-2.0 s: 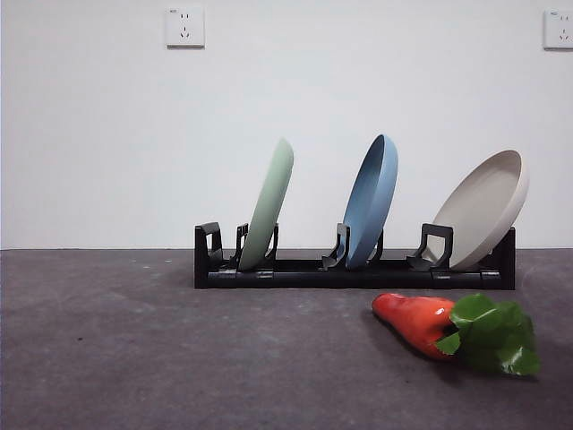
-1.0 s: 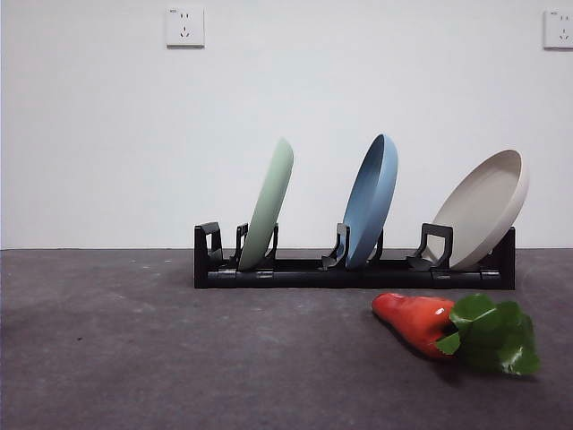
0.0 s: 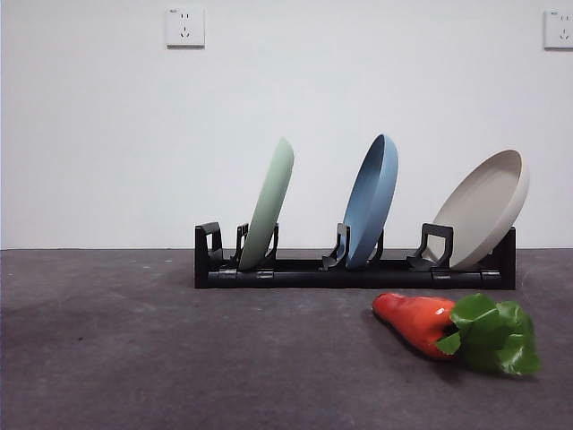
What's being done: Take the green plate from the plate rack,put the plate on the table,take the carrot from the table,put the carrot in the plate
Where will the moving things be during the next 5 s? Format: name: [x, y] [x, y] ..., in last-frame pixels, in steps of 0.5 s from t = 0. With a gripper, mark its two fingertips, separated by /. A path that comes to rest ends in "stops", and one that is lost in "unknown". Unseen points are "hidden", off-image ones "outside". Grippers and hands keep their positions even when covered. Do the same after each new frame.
green plate: [266, 203] [266, 203] [266, 203] [266, 203] [266, 203] [268, 203] [274, 179] [238, 56] [191, 79] [226, 280] [227, 328]
left gripper: outside outside outside [302, 145]/[246, 167] [301, 159]/[257, 175] [296, 170]/[275, 174] [294, 141]/[285, 140] outside [220, 48]/[213, 38] [252, 298]/[245, 284] [258, 382]/[242, 342]

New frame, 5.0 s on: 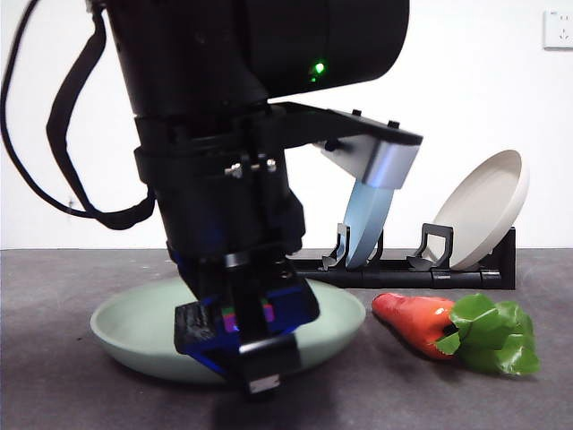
carrot with green leaves: [456, 331] [456, 331] [456, 331] [456, 331] [456, 332] [457, 315] [448, 221] [329, 230] [263, 303] [267, 310] [266, 316]
left gripper: [258, 385]/[242, 345] [315, 221]/[273, 185] outside outside outside outside outside outside outside outside outside
right gripper: outside outside [461, 121]/[553, 167] [404, 261]/[503, 270] [388, 330]/[476, 320] [403, 321]/[450, 307] [405, 223]/[449, 214] [287, 227]/[334, 218] [222, 311]/[268, 298] [228, 323]/[276, 306] [221, 284]/[294, 272]

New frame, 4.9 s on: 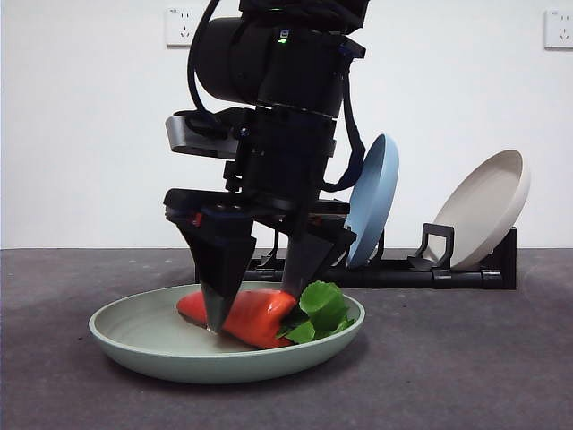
right gripper: [214, 332]/[286, 314] [249, 99]/[322, 116] outside outside outside outside outside outside outside outside outside

